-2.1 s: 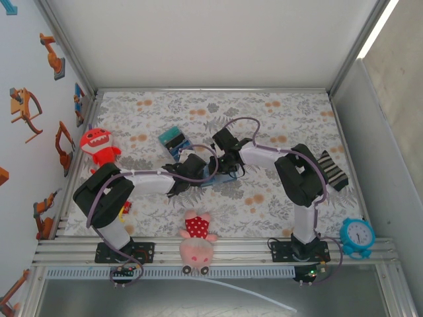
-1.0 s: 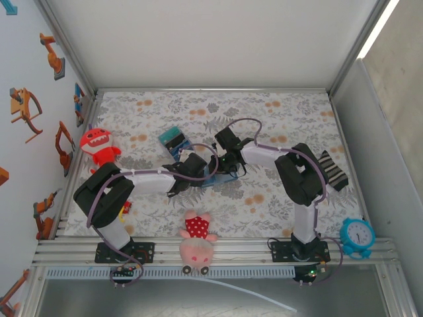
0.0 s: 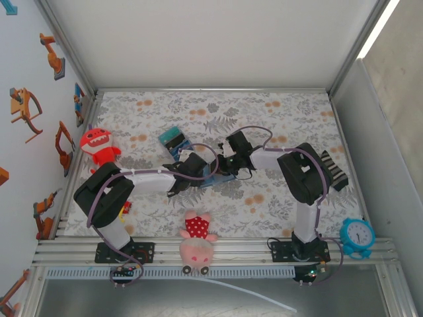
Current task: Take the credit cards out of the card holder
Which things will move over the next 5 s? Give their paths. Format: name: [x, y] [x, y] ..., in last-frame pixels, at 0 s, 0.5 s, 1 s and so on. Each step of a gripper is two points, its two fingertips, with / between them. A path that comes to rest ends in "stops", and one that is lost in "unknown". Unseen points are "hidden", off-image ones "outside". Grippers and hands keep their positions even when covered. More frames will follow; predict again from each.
blue VIP credit card: [211, 171] [212, 171] [213, 170] [213, 170] [216, 168] [218, 166] [219, 165] [219, 165] [225, 163] [224, 160] [223, 165]
robot's left gripper: [174, 170]/[196, 175] [173, 170]/[195, 175] [174, 170]/[195, 175] [174, 170]/[195, 175] [178, 165]/[199, 171] [182, 164]/[203, 171] [183, 164]/[203, 171] [182, 164]/[203, 171] [181, 164]/[202, 171] [190, 152]/[210, 163] [205, 151]/[215, 163]
robot's right gripper: [209, 171]/[211, 172] [210, 172]/[210, 172] [214, 170]/[214, 170] [218, 170]/[218, 170] [218, 168]/[218, 168] [218, 168]/[218, 168] [213, 166]/[214, 167] [218, 166]/[218, 166] [229, 160]/[229, 160] [229, 156]/[229, 156] [226, 162]/[226, 162]

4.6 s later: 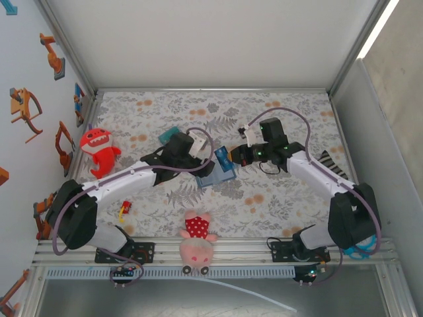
blue VIP credit card: [224, 159] [222, 166] [221, 171] [215, 165] [207, 151] [211, 143] [211, 145] [208, 159] [208, 165] [201, 159] [188, 148]
robot's left gripper: [193, 152]/[210, 163] [208, 154]/[216, 165] [215, 168]/[215, 169] [209, 165]/[209, 166] [201, 151]/[201, 151] [205, 145]/[205, 145] [190, 137]/[200, 143] [199, 147]/[206, 156] [204, 159]/[206, 164] [206, 162]/[206, 163] [188, 140]/[188, 140]
robot's right gripper: [228, 156]/[228, 156] [225, 163]/[225, 163] [224, 168]/[224, 168] [224, 163]/[229, 158] [217, 151]/[225, 148] [216, 143]/[216, 143] [216, 146]/[216, 146] [211, 160]/[211, 160] [211, 165]/[211, 165] [212, 166]/[214, 163] [216, 160]/[224, 154]

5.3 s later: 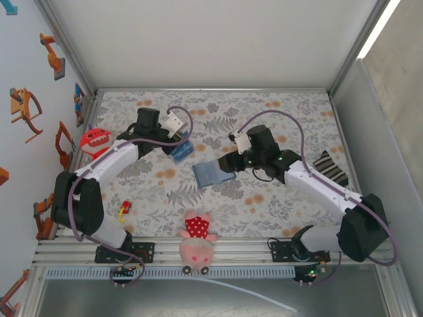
robot's left gripper: [180, 138]/[180, 138] [181, 140]/[181, 141] [181, 142]/[181, 142] [179, 144]/[182, 147] [178, 138]/[182, 143] [140, 136]/[164, 143] [121, 146]/[147, 143] [118, 150]/[144, 146] stops
robot's right gripper: [219, 161]/[229, 156] [220, 161]/[231, 157] [221, 162]/[231, 158] [220, 161]/[231, 157] [215, 166]/[223, 162] [201, 179]/[211, 173] [202, 181]/[212, 173] [199, 180]/[210, 172] [199, 182]/[209, 174] [200, 180]/[205, 176] [203, 178]/[205, 176]

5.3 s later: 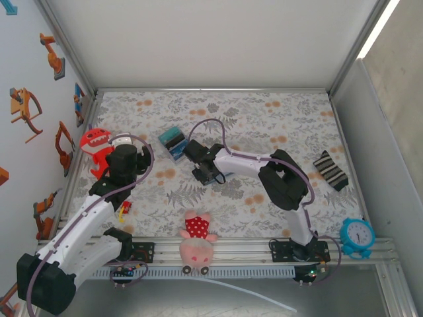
robot's right gripper: [204, 177]/[207, 174] [202, 176]/[208, 172] [202, 174]/[210, 170] [202, 176]/[212, 171] [204, 177]/[214, 171] [206, 174]/[214, 171] [204, 180]/[210, 178] [205, 180]/[213, 176] [199, 181]/[207, 177] [199, 186]/[208, 180] [201, 185]/[207, 181]

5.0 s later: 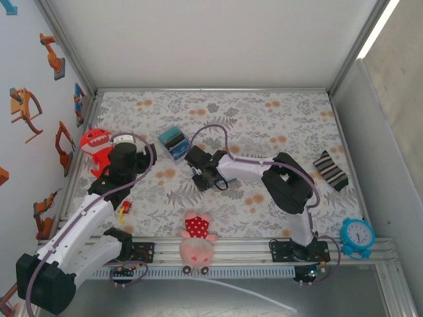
blue card holder: [215, 174] [217, 174] [219, 173] stops
robot's left gripper: [122, 150]/[148, 146] [122, 149]/[147, 146] [121, 148]/[146, 144] [126, 145]/[151, 143] [152, 153]/[176, 156] [169, 158]/[192, 164] [178, 164]/[200, 171] [180, 170]/[201, 177] [182, 169]/[203, 177] stops
robot's right gripper: [201, 185]/[207, 181] [206, 180]/[210, 178] [212, 175]/[218, 172] [223, 174]/[229, 171] [229, 173]/[235, 172] [237, 169]/[243, 168] [235, 165]/[238, 165] [224, 172]/[226, 172] [220, 173]/[223, 173] stops

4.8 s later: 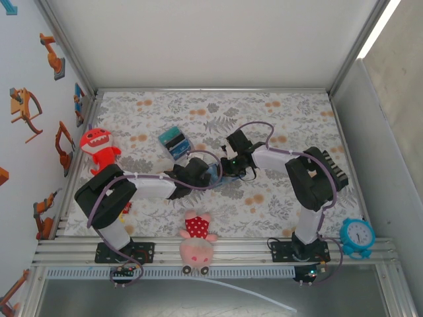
blue credit card: [212, 174] [212, 174] [212, 174] [213, 174] [213, 173] [214, 172] [217, 171] [220, 169] [222, 168] stops
robot's left gripper: [184, 169]/[205, 176] [184, 169]/[204, 176] [183, 169]/[204, 176] [182, 168]/[203, 176] [181, 168]/[202, 176] [181, 168]/[201, 175] [183, 161]/[204, 168] [187, 159]/[208, 166] [187, 161]/[207, 170] stops

